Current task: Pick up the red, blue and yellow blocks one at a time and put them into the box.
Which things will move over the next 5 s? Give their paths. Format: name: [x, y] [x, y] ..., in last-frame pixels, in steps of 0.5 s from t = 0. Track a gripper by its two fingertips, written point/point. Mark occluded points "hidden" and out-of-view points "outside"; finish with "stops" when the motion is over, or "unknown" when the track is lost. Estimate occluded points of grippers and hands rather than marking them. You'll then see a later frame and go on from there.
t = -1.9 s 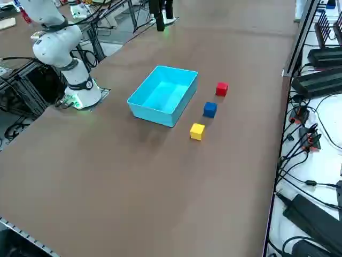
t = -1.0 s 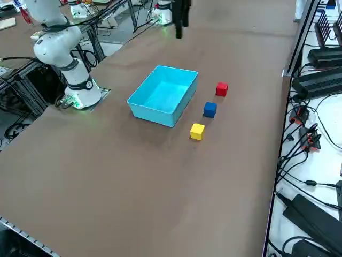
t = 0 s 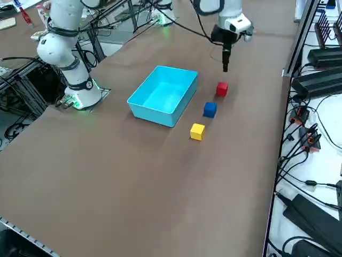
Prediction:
red block: [222, 89] [222, 89] [222, 89] [222, 89] [222, 89] [211, 76] [194, 63] [168, 69] [169, 75] [170, 82] [172, 89]
gripper: [225, 71]/[227, 60] [225, 84]/[227, 74] [223, 91]/[226, 80] [222, 93]/[224, 83] [222, 93]/[224, 85] [216, 76]/[219, 69] [192, 65]/[196, 58] [167, 72]/[171, 65] [163, 79]/[168, 72] [163, 81]/[168, 72] [166, 75]/[173, 66]

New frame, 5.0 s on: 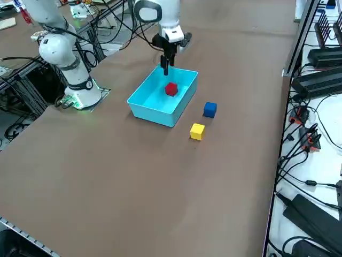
blue block: [210, 110] [210, 110] [210, 110] [210, 110] [210, 110] [210, 110] [211, 109] [198, 98] [180, 82] [169, 78] [164, 86]
gripper: [166, 75]/[173, 66] [181, 77]/[186, 65] [200, 94]/[204, 83] [209, 108]/[211, 96] [211, 111]/[214, 99] [210, 113]/[213, 102] [210, 115]/[212, 106] [204, 102]/[207, 94] [179, 80]/[184, 72] [161, 83]/[166, 76] [155, 90]/[161, 83]

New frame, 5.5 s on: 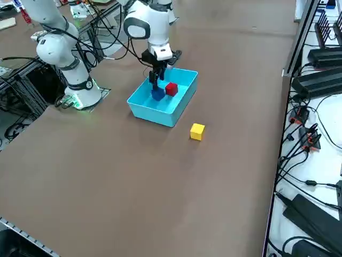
yellow block: [197, 132] [197, 132] [197, 132] [197, 132] [197, 132] [197, 132] [197, 132] [193, 118] [188, 104] [179, 91] [167, 82]
gripper: [155, 90]/[162, 80] [165, 83]/[172, 72] [179, 108]/[185, 94] [191, 128]/[196, 114] [195, 136]/[200, 122] [197, 137]/[202, 123] [199, 140]/[203, 126] [200, 139]/[204, 128] [193, 117]/[196, 106] [178, 95]/[182, 85] [166, 91]/[170, 82]

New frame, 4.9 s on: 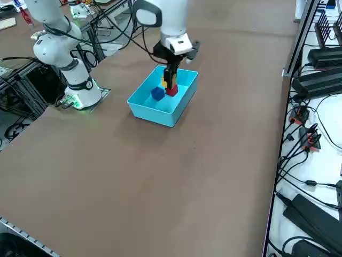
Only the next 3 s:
yellow block: [169, 80] [162, 88] [155, 95] [152, 102] [154, 108] stops
gripper: [169, 89]/[173, 80] [159, 97]/[163, 89] [155, 104]/[158, 96] [153, 107]/[157, 97] [159, 101]/[165, 89] [160, 67]/[167, 56] [158, 43]/[167, 31]

